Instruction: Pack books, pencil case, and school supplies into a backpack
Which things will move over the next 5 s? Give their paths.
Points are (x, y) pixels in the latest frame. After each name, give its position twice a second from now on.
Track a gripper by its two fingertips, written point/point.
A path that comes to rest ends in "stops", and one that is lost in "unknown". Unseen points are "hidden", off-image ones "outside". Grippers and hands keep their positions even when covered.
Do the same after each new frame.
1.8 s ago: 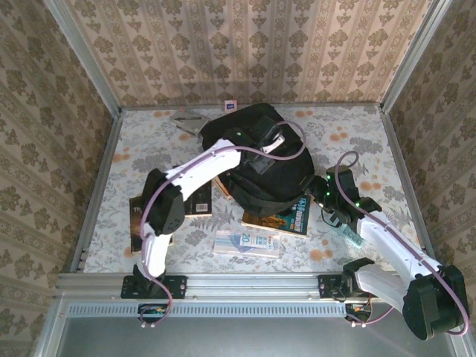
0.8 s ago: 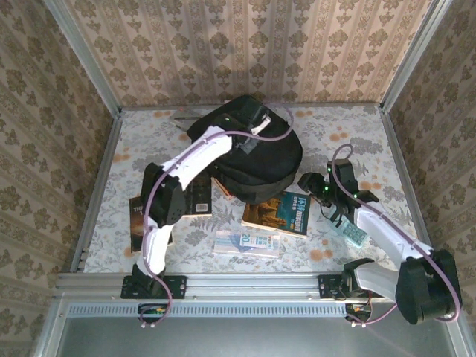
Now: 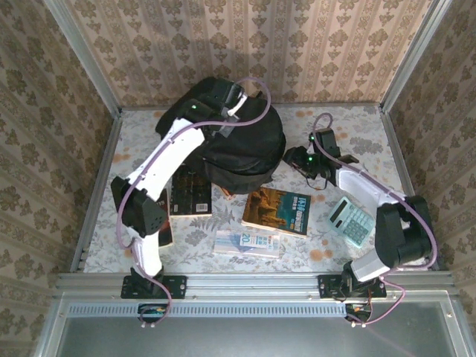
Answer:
black backpack: (225, 137) (217, 152) (215, 159) stops
left gripper: (223, 137)/(226, 138) (211, 150)/(214, 151) (223, 158)/(227, 151) (248, 165)/(253, 153) (259, 168)/(263, 159) (262, 167)/(265, 162) (253, 160)/(255, 156) (239, 151)/(240, 147) (233, 151)/(234, 148) stops
right gripper: (283, 155)/(287, 163) (272, 151)/(274, 161) (264, 158)/(265, 165) (263, 164)/(264, 168) (264, 163)/(265, 167) (264, 162)/(265, 165) (259, 155)/(258, 161) (276, 161)/(276, 168) (308, 181)/(316, 189) (335, 200)/(351, 208) (335, 205)/(348, 211)

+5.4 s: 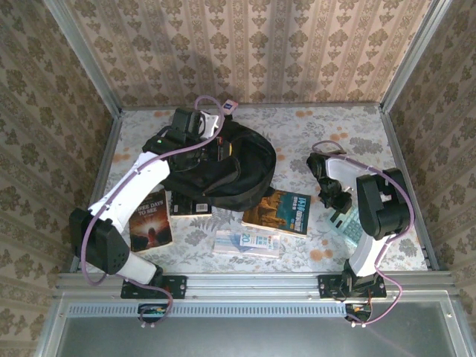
black backpack: (213, 162) (213, 162) (213, 162) (211, 161) (209, 159) (206, 161) (189, 162) (185, 162) (184, 160) (183, 158) (194, 160)
light blue calculator: (352, 222) (352, 223) (343, 210) (299, 181) (254, 152) (230, 152) hidden hidden hidden hidden hidden
left gripper: (230, 152)/(231, 148) (229, 152)/(230, 148) (227, 150)/(228, 147) (215, 138)/(216, 134) (204, 126)/(205, 122) (202, 122)/(202, 118) (201, 116)/(202, 106) (203, 132)/(206, 123) (206, 154)/(211, 148) (208, 176)/(216, 173) (209, 156)/(214, 153)
right gripper: (334, 208)/(345, 213) (338, 210)/(344, 213) (338, 196)/(342, 199) (299, 170)/(302, 173) (260, 144)/(261, 147) (237, 144)/(237, 147) (220, 149)/(220, 152) stops

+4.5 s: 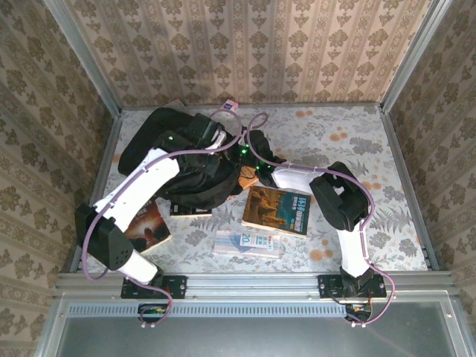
black backpack: (183, 158) (194, 160) (202, 161) (201, 158) (199, 160) (201, 161) (201, 161) (202, 161) (199, 158) stops
clear plastic pencil case: (247, 243) (247, 243) (247, 243) (247, 243) (247, 243) (247, 243) (247, 243) (247, 243) (247, 243) (254, 230) (253, 230)
teal and brown wildlife book: (277, 211) (277, 211) (277, 211) (277, 211) (277, 211) (277, 211) (277, 211) (277, 211) (277, 211) (291, 203) (294, 200)
left gripper: (208, 176)/(216, 173) (209, 156)/(214, 153) (210, 139)/(212, 135) (207, 132)/(208, 129) (197, 132)/(198, 128) (202, 135)/(202, 132) (216, 153)/(217, 150) (231, 171)/(232, 167) (231, 176)/(232, 172) (234, 177)/(235, 168) (231, 203)/(234, 193)
right gripper: (217, 150)/(217, 152) (217, 151)/(217, 154) (216, 151)/(216, 154) (213, 144)/(214, 150) (213, 138)/(222, 154) (226, 141)/(225, 155) (236, 185)/(240, 196) (246, 228)/(255, 237) (238, 246)/(247, 256) (239, 228)/(247, 238) (243, 224)/(249, 236)

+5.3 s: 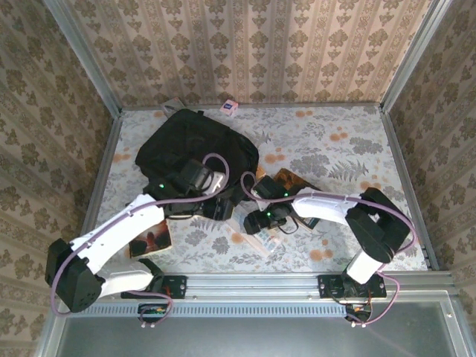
black backpack: (198, 157) (198, 156) (198, 156) (198, 157) (198, 157) (198, 158) (198, 159) (198, 159) (199, 159) (196, 167) (206, 164)
clear plastic pencil case: (253, 230) (252, 232) (255, 233) (258, 231) (262, 229) (269, 221) (278, 210) (284, 207) (283, 205) (246, 178) (226, 170)
left gripper: (230, 219)/(233, 208) (232, 229)/(235, 220) (233, 231)/(235, 223) (231, 226)/(234, 218) (230, 221)/(232, 213) (234, 207)/(239, 199) (241, 189)/(249, 185) (239, 186)/(243, 186) (228, 173)/(231, 173) (205, 154)/(207, 151) (208, 143)/(209, 139)
right gripper: (245, 222)/(251, 234) (253, 217)/(263, 229) (257, 215)/(267, 226) (259, 215)/(265, 223) (260, 214)/(263, 221) (267, 208)/(268, 214) (277, 200)/(278, 205) (283, 198)/(284, 202) (281, 196)/(282, 199) (246, 168)/(246, 171) (227, 162)/(227, 165)

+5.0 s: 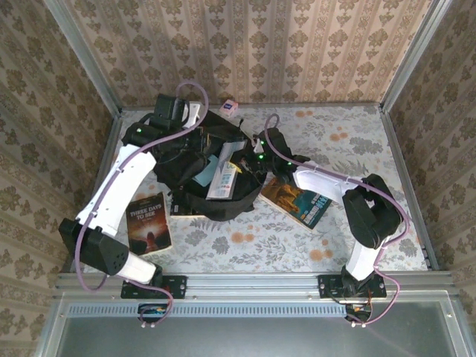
black backpack: (206, 164) (205, 161) (198, 150) (195, 144) (201, 138) (203, 140) (197, 138) (187, 142) stops
light blue calculator: (207, 170) (207, 167) (196, 163) (193, 157) hidden hidden hidden hidden hidden hidden hidden
clear plastic pencil case: (226, 170) (213, 158) hidden (197, 146) (195, 140) hidden hidden hidden hidden hidden hidden
teal and brown wildlife book: (296, 199) (296, 199) (296, 199) (296, 199) (296, 199) (296, 199) (296, 199) (296, 199) (296, 199) (291, 204) (277, 216)
left gripper: (208, 143)/(209, 139) (213, 135)/(213, 131) (208, 123)/(209, 119) (176, 111)/(175, 107) (167, 105)/(166, 101) (189, 105)/(188, 101) (186, 102)/(185, 99) (205, 115)/(204, 111) (229, 146)/(229, 137) (243, 190)/(244, 181) (249, 207)/(250, 198)
right gripper: (227, 162)/(227, 165) (219, 147)/(219, 150) (206, 140)/(207, 144) (209, 126)/(217, 140) (228, 115)/(241, 131) (231, 119)/(241, 135) (245, 122)/(259, 138) (294, 159)/(307, 173) (299, 170)/(314, 187) (296, 180)/(313, 198) (282, 198)/(299, 214)

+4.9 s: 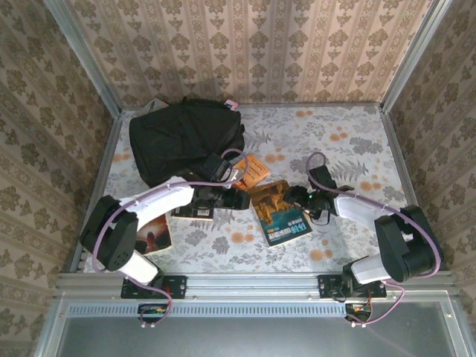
teal and brown wildlife book: (279, 213) (267, 225) (266, 227) (265, 220) (263, 210) (261, 203) (259, 195) (255, 184) (246, 162) (240, 149) (238, 148)
left gripper: (248, 205)/(250, 196) (251, 212)/(253, 204) (249, 213)/(250, 207) (246, 205)/(247, 201) (244, 196)/(244, 192) (245, 193)/(245, 190) (246, 190)/(246, 187) (245, 184)/(245, 182) (237, 166)/(236, 163) (231, 154)/(230, 152) (228, 153)/(228, 151)
right gripper: (285, 196)/(302, 212) (273, 208)/(288, 223) (267, 207)/(272, 218) (267, 202)/(269, 210) (269, 196)/(269, 200) (265, 188)/(266, 192) (262, 181)/(263, 185) (259, 175)/(260, 179) (258, 174)/(260, 180) (254, 168)/(257, 176) (251, 160)/(252, 163)

